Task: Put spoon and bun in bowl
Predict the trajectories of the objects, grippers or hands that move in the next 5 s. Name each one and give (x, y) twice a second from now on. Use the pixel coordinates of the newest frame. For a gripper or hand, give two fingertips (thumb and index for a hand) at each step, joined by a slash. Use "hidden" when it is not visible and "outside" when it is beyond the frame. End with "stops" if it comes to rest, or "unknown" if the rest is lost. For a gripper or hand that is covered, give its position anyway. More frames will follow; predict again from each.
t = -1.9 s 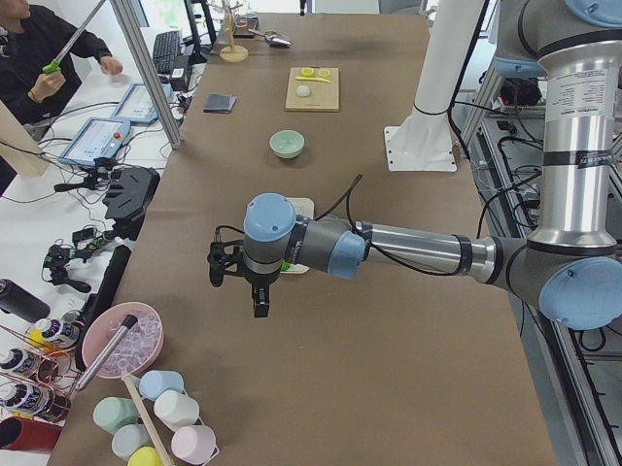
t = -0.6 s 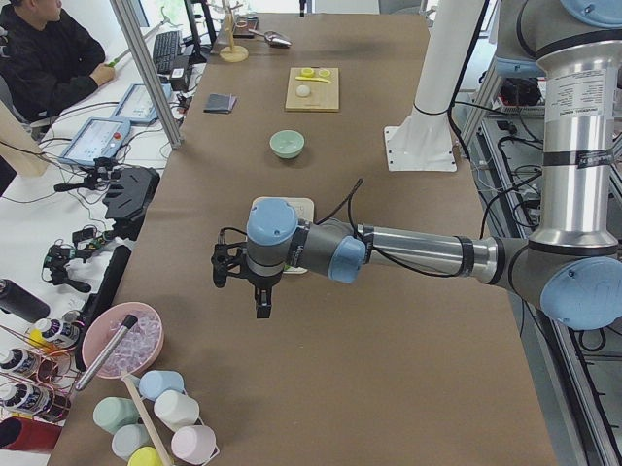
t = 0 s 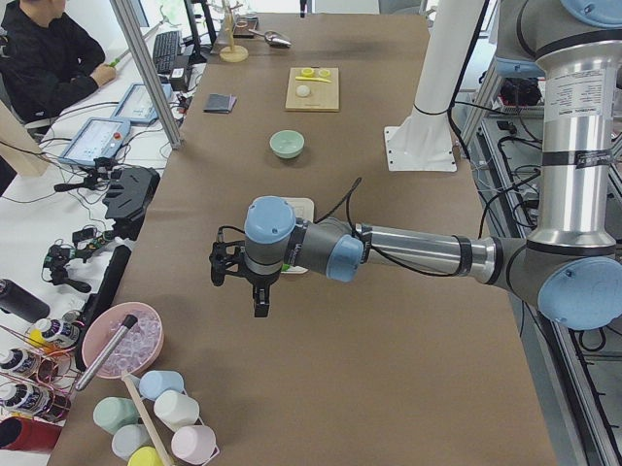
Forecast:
robot's left gripper: (259, 310)/(259, 275) (258, 309)/(258, 274) (257, 307)/(258, 273) (256, 305)/(257, 271) (256, 304)/(257, 270) (248, 276)/(257, 246) (240, 227)/(257, 203) (250, 198)/(269, 182) (247, 208)/(267, 195) (243, 218)/(263, 205) (256, 215)/(276, 204)

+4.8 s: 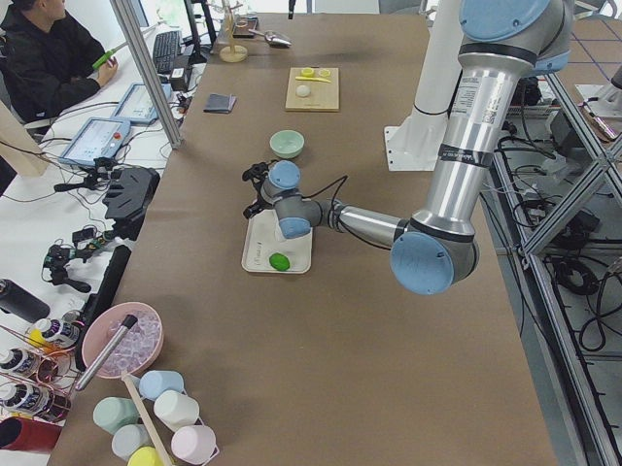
white spoon: (280, 227) (280, 227) (280, 227) (280, 227) (280, 227) (279, 229) (278, 230) (269, 220) (258, 202) (250, 182) (256, 160)
robot's left gripper: (250, 216)/(270, 204) (262, 221)/(282, 210) (264, 228)/(285, 217) (265, 232)/(286, 222) (266, 233)/(285, 223) (267, 234)/(284, 226) (270, 234)/(280, 229) (270, 228)/(278, 224) (258, 207)/(265, 202) (252, 192)/(258, 187) (259, 158)/(264, 152)
robot's right gripper: (290, 20)/(291, 15) (290, 20)/(291, 15) (291, 21)/(292, 16) (291, 22)/(292, 17) (291, 24)/(292, 19) (290, 24)/(291, 19) (288, 24)/(289, 19) (285, 27)/(287, 22) (282, 35)/(283, 30) (284, 64)/(287, 56) (297, 84)/(299, 75)

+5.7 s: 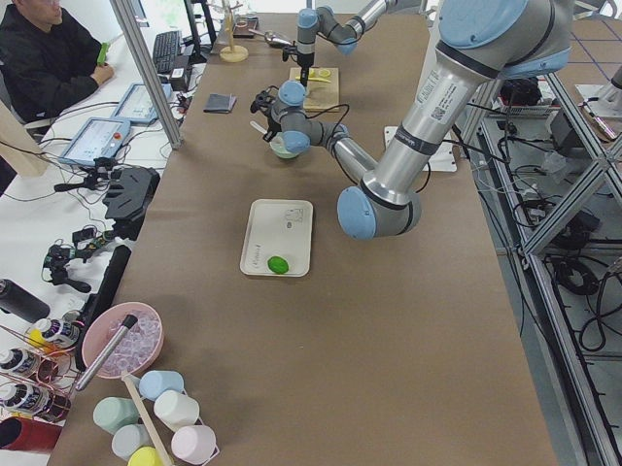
white spoon: (263, 131) (268, 131) (274, 132) (279, 132) (280, 134) (282, 137) (283, 138) hidden hidden hidden hidden
white bun: (303, 90) (298, 85) (294, 80) (289, 75) (286, 75) (283, 75) (279, 77) (278, 87) (281, 106) (284, 124) hidden
green-handled reacher tool: (120, 41) hidden hidden hidden hidden hidden hidden (108, 22) (113, 35) (118, 47) (120, 48)
hand on the left: (102, 65)/(112, 67) (107, 59)/(117, 58) (113, 52)/(121, 50) (118, 46)/(126, 41) (119, 45)/(127, 40) (120, 44)/(128, 39) (113, 34)/(120, 34) (102, 28)/(109, 33) (98, 45)/(107, 51) (95, 63)/(105, 68) (96, 64)/(106, 69)
hand on the right: outside outside outside outside outside outside outside (107, 36)/(114, 38) (113, 38)/(121, 37) (119, 41)/(127, 36) outside
robot's left gripper: (268, 140)/(272, 135) (275, 136)/(279, 130) (279, 135)/(283, 130) (284, 141)/(288, 136) (281, 142)/(286, 137) (275, 142)/(287, 126) (256, 146)/(268, 128) (238, 168)/(249, 147) (237, 180)/(250, 159) stops
robot's right gripper: (303, 93)/(304, 87) (299, 86)/(299, 85) (293, 78)/(293, 77) (291, 76)/(291, 75) (289, 76)/(290, 75) (288, 76)/(288, 75) (278, 75)/(279, 74) (281, 88)/(281, 87) (287, 118)/(287, 117) (286, 127)/(287, 125) (282, 125)/(287, 117)

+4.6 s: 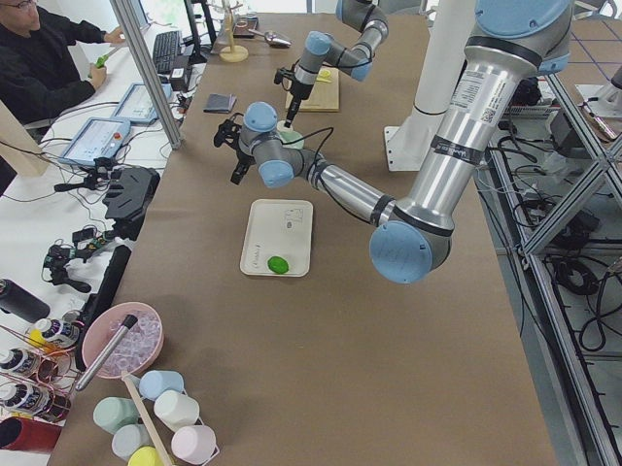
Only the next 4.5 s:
white bun: (285, 126) hidden hidden hidden hidden (285, 149) stops
robot's left gripper: (236, 181)/(249, 161) (236, 182)/(249, 161) (234, 178)/(247, 157) (222, 201)/(237, 179) (219, 251)/(235, 227) (237, 294)/(245, 261) (245, 322)/(251, 285) (260, 333)/(262, 295) (258, 322)/(260, 285) (253, 317)/(256, 280)
robot's right gripper: (286, 127)/(287, 124) (282, 124)/(287, 116) (277, 104)/(282, 95) (287, 73)/(289, 63) (291, 40)/(290, 30) (313, 15)/(309, 5) (320, 15)/(317, 6) stops

